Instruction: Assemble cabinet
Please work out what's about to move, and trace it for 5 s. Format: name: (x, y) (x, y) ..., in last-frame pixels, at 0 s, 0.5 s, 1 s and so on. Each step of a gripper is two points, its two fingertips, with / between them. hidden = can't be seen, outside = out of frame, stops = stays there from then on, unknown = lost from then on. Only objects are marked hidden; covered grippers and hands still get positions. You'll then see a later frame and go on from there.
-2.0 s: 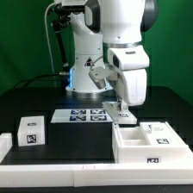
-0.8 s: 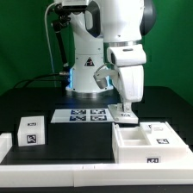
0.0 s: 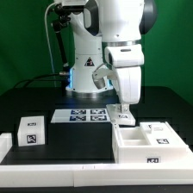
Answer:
white cabinet door with handle: (121, 115) (123, 117) (124, 116) (126, 115) (124, 116) (124, 118) (126, 117) (124, 117) (123, 117) stops
robot gripper: (125, 113)/(123, 110) (128, 116)/(125, 113) (129, 115)/(127, 112) (130, 114)/(128, 110) (129, 115)/(127, 111) (128, 116)/(126, 113) (130, 115)/(128, 112) (128, 115)/(127, 112) (127, 115)/(126, 112) stops

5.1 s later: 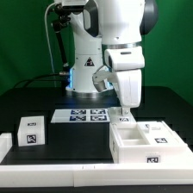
white cabinet door with handle: (122, 118) (124, 121) (124, 125) (124, 125) (125, 128) (126, 133) (127, 135) stops
white cabinet door with handle: (157, 134) (156, 134) (153, 134) (153, 134) (153, 134) stops
white cabinet body: (145, 144) (145, 144) (143, 144) stops
robot gripper: (126, 116)/(124, 112) (128, 119)/(126, 116) (128, 123)/(126, 119) (128, 123)/(126, 120) (128, 127)/(126, 123) (130, 133)/(128, 129) (132, 136)/(129, 130) (128, 134)/(125, 125) (119, 126)/(120, 116) (116, 121)/(125, 112) (114, 120)/(132, 111)

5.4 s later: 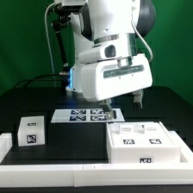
robot gripper: (112, 119)/(138, 110) (113, 118)/(148, 109) (112, 119)/(153, 111) (111, 122)/(153, 115) (111, 124)/(152, 119) (114, 125)/(156, 120) (113, 131)/(154, 125) (110, 135)/(152, 129) (108, 138)/(150, 132) (110, 140)/(148, 134) (117, 142)/(146, 136)

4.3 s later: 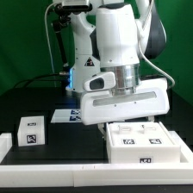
white cabinet door with handle: (127, 135) (127, 135) (126, 134) (124, 131) (122, 126) (121, 123) (121, 123) (117, 129) (113, 135) (112, 137) (111, 138)
white cabinet door with handle: (152, 134) (152, 134) (150, 133) (149, 131) (147, 124) (147, 123) (148, 123) (146, 129) (144, 136) (144, 138) (144, 138)
white cabinet body: (141, 144) (141, 144) (140, 144) (138, 141) (136, 133) (134, 127) (134, 127) (132, 129) (129, 131) stops
robot gripper: (106, 140)/(149, 134) (114, 141)/(147, 135) (120, 142)/(140, 138) (123, 137)/(135, 134) (122, 116)/(133, 114) (124, 96)/(133, 93) (123, 92)/(132, 89) (124, 89)/(133, 87) (126, 88)/(136, 86) (122, 93)/(143, 89) (102, 95)/(131, 90)

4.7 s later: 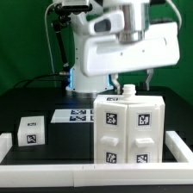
white cabinet top block: (31, 131) (31, 131) (31, 131) (31, 131) (31, 131) (31, 131) (31, 131) (31, 131) (31, 131) (35, 130) (45, 109)
robot gripper: (120, 94)/(146, 90) (89, 95)/(121, 90) (58, 96)/(96, 90) (41, 105)/(79, 98) (20, 112)/(60, 105) (17, 115)/(57, 108) (9, 124)/(50, 117) (11, 130)/(53, 122) (11, 135)/(53, 127) (20, 134)/(48, 128) (31, 113)/(60, 106)

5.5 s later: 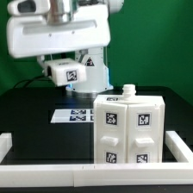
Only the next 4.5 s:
white cabinet door with handle: (111, 138) (111, 138) (111, 138) (111, 138) (111, 138) (113, 138) (116, 138) (120, 138) stops
white cabinet door with handle: (144, 138) (144, 138) (144, 138) (144, 138) (144, 138) (145, 138) (149, 138) (152, 138) stops
white cabinet body: (129, 132) (129, 132) (129, 132) (129, 132) (129, 132) (130, 132) (133, 132) (137, 132) stops
white cabinet top block: (65, 72) (73, 69) (82, 66) (105, 66) (114, 70) (122, 76) (129, 78) (137, 79) (138, 79) (139, 79)
robot gripper: (48, 76)/(78, 69) (55, 73)/(87, 66) (64, 71)/(97, 62) (85, 71)/(119, 63) (93, 76)/(127, 67) (101, 81)/(135, 73) (109, 83)/(143, 74) (117, 85)/(151, 76) (118, 84)/(152, 75) (119, 83)/(153, 75)

